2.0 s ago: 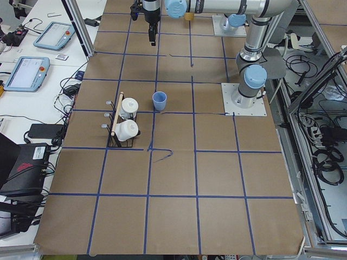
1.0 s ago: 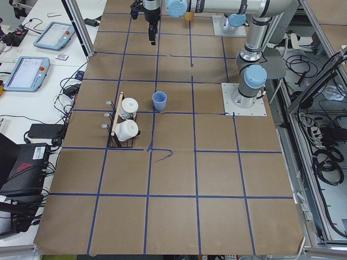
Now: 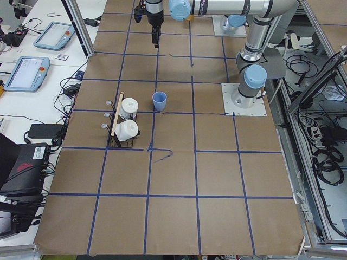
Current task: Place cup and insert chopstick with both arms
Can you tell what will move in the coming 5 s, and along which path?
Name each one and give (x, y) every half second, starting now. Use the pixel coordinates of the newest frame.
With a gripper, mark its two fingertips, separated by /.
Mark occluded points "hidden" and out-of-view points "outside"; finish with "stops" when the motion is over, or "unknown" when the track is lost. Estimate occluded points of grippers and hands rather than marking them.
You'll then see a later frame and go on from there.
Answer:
light blue cup: (159, 101) (159, 101) (159, 101) (159, 101) (159, 98) (155, 86) (152, 73) (149, 61) (149, 50) stops
robot's left gripper: (157, 48)/(159, 37) (156, 55)/(158, 44) (161, 82)/(163, 71) (158, 94)/(161, 84) (157, 96)/(159, 90) (156, 92)/(156, 91) (151, 73)/(151, 72) (151, 53)/(151, 52) (151, 44)/(151, 44) (150, 43)/(150, 43) (148, 43)/(149, 38)
robot's right gripper: outside outside outside outside outside outside outside outside outside (191, 3)/outside (190, 4)/outside

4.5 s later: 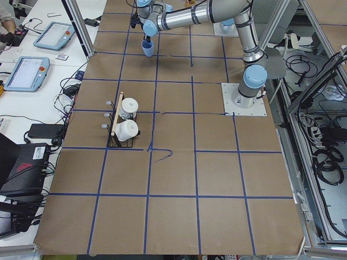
robot's left gripper: (150, 43)/(150, 43) (148, 43)/(149, 39) (139, 39)/(141, 28) (136, 39)/(139, 27) (144, 40)/(147, 29) (148, 44)/(151, 34) (146, 43)/(149, 33) stops
robot's right gripper: (191, 3)/outside (190, 4)/outside (190, 3)/(191, 0) (190, 2)/(191, 0) (191, 0)/outside outside outside outside outside outside (161, 4)/(162, 4)

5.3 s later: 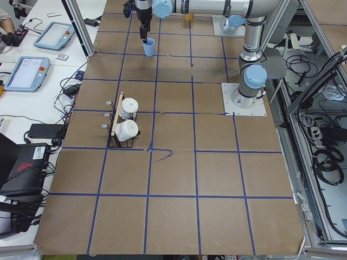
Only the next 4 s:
robot's right gripper: (152, 6)/(153, 6) (150, 11)/(151, 11) (150, 16)/(151, 16) (146, 13)/(156, 14) (151, 5)/(163, 5) outside outside stops

